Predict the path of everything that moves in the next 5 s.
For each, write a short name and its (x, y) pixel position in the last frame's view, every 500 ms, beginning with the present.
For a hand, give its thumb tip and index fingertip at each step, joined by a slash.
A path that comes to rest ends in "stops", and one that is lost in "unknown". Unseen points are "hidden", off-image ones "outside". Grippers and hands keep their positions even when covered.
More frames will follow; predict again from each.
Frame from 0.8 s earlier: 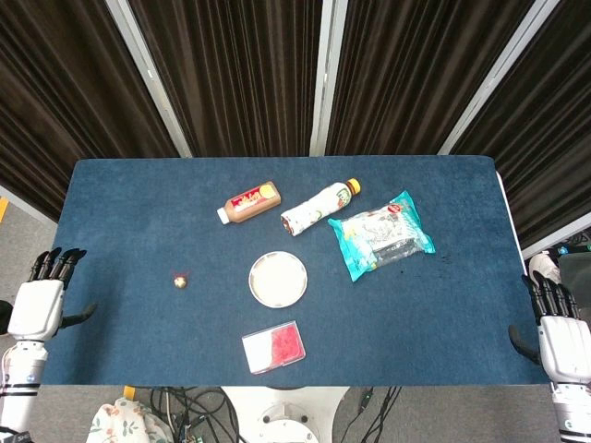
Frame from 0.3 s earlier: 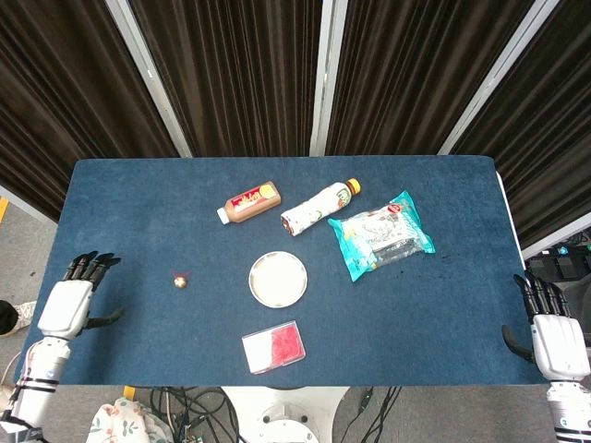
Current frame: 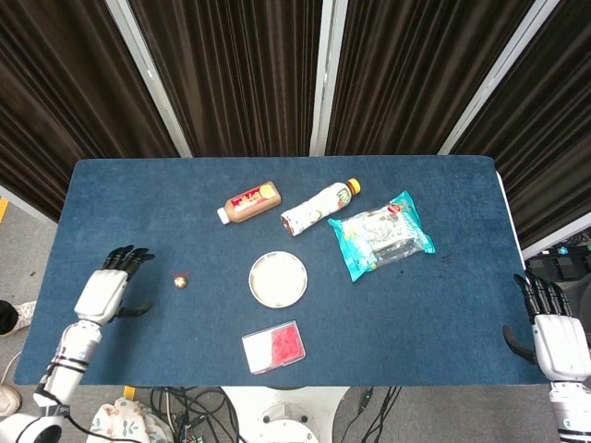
small golden bell with red string: (180, 281) (180, 281) (180, 281) (180, 281) (181, 281) (182, 280) (178, 265) (168, 257) (177, 264) (183, 273) (185, 276)
left robot hand: (151, 305)/(153, 256) (174, 292)/(178, 262) (178, 289)/(180, 269) (179, 286)/(180, 273) (178, 283)/(179, 273) (178, 279)/(179, 270) (173, 263)/(174, 253) (166, 256)/(166, 248) (172, 262)/(172, 253) (178, 274)/(178, 265) (181, 277)/(182, 269)

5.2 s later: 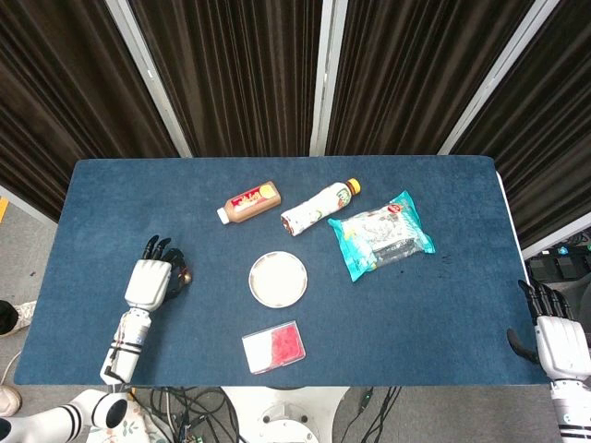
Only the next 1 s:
left robot hand: (182, 277)/(183, 269) (179, 278)/(179, 270) (175, 276)/(175, 247)

